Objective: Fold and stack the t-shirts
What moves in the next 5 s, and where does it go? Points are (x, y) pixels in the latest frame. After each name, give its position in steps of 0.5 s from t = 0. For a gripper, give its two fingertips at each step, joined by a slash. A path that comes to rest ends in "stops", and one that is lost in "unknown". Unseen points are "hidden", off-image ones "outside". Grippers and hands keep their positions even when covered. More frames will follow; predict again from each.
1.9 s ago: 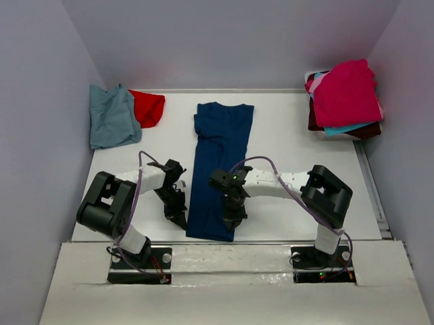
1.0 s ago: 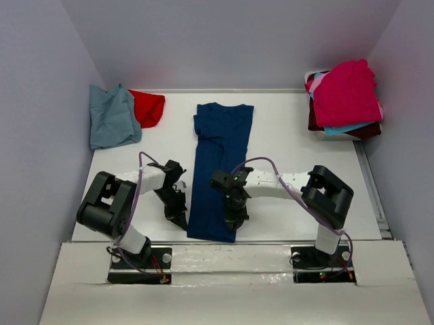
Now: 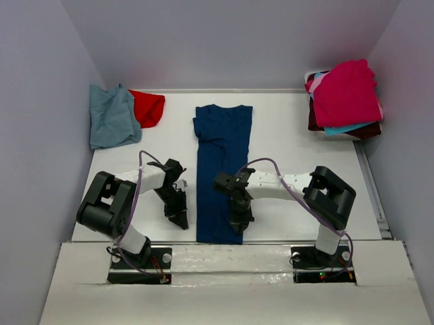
robot's left gripper: (185, 228)/(188, 227) (190, 227)/(198, 225) (198, 234)/(205, 232) (202, 236)/(202, 236) stops
robot's right gripper: (238, 235)/(238, 235) (238, 235)/(238, 235) (238, 235)/(238, 235) (238, 235)/(238, 235) (240, 236)/(240, 236) (241, 236)/(241, 236) (243, 237)/(243, 237) (244, 238)/(248, 238) (247, 239)/(247, 239) (250, 240)/(250, 240) (251, 241)/(251, 241)

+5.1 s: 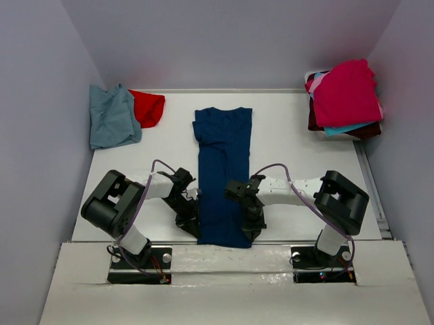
robot's left gripper: (200, 236)/(200, 236) (199, 236)/(199, 236) (193, 231)/(201, 229) (189, 237)/(203, 233) (195, 240)/(207, 234) (196, 243)/(208, 236) (200, 241)/(205, 238) (203, 238)/(203, 238) (201, 234)/(201, 234) (198, 235)/(198, 235) (196, 239)/(196, 239)
robot's right gripper: (251, 241)/(251, 241) (247, 242)/(259, 242) (242, 234)/(256, 236) (247, 238)/(261, 244) (243, 234)/(254, 243) (237, 231)/(245, 241) (235, 231)/(242, 241) (239, 235)/(240, 237) (239, 235)/(240, 236) (236, 233)/(236, 234) (238, 237)/(239, 237)

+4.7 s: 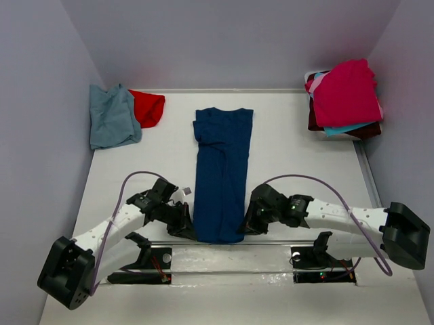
navy blue t-shirt: (221, 175) (221, 176) (222, 176) (223, 169) (223, 159) (223, 156) (223, 154) stops
robot's left gripper: (197, 238)/(197, 238) (196, 238)/(196, 238) (196, 228)/(196, 228) (203, 209)/(203, 209) (208, 189)/(208, 189) (203, 167)/(203, 167) (202, 164)/(202, 164) (203, 155)/(203, 155) (199, 155)/(206, 154) (192, 154)/(209, 150) (188, 157)/(206, 153)
robot's right gripper: (237, 233)/(238, 233) (238, 241)/(238, 241) (235, 238)/(236, 238) (238, 222)/(238, 222) (237, 198)/(237, 198) (239, 178)/(239, 178) (238, 169)/(238, 169) (239, 161)/(239, 161) (235, 161)/(235, 161) (228, 154)/(243, 160) (234, 161)/(241, 163)

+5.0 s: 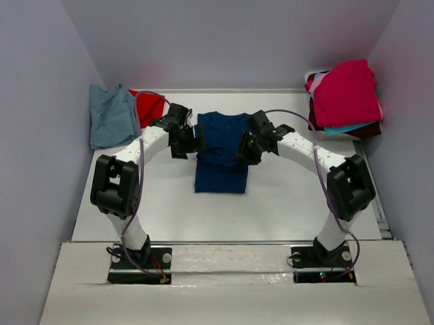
robot's left gripper: (188, 157)/(206, 153) (186, 163)/(204, 159) (185, 166)/(204, 162) (186, 168)/(205, 164) (187, 167)/(206, 164) (188, 167)/(207, 164) (189, 167)/(208, 163) (190, 167)/(208, 164) (189, 169)/(208, 166) (190, 166)/(208, 163) (190, 160)/(208, 158)
robot's right gripper: (234, 161)/(241, 163) (238, 178)/(238, 178) (230, 169)/(230, 169) (245, 150)/(245, 150) (247, 147)/(247, 147) (233, 162)/(234, 162) (226, 167)/(227, 168) (219, 158)/(220, 158) (225, 149)/(225, 149) (234, 148)/(234, 149) (243, 143)/(243, 144)

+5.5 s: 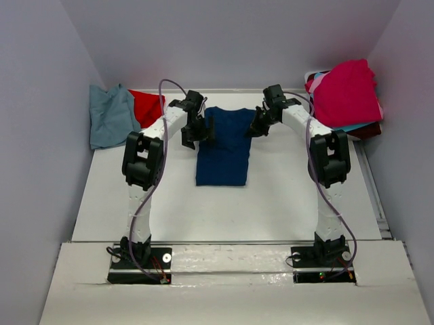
robot's left gripper: (196, 148)/(214, 146) (196, 144)/(214, 141) (188, 143)/(206, 141) (187, 143)/(205, 142) (185, 143)/(204, 141) (177, 135)/(197, 133) (178, 176)/(198, 172) (187, 180)/(206, 174) (196, 185)/(212, 176) (198, 190)/(212, 179) (192, 185)/(207, 174)
robot's right gripper: (244, 136)/(244, 136) (239, 143)/(239, 144) (235, 147)/(235, 147) (238, 148)/(239, 148) (242, 145)/(243, 146) (243, 136)/(248, 139) (242, 177)/(251, 183) (239, 178)/(249, 185) (238, 178)/(246, 186) stops

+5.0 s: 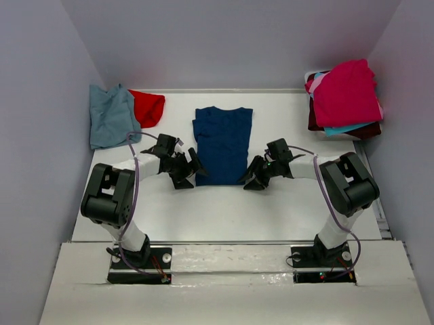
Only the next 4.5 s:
robot's left gripper: (192, 186)/(207, 175) (192, 181)/(207, 171) (199, 183)/(211, 172) (197, 187)/(210, 177) (199, 189)/(209, 180) (196, 186)/(208, 177) (199, 184)/(205, 178) (200, 183)/(204, 181) stops

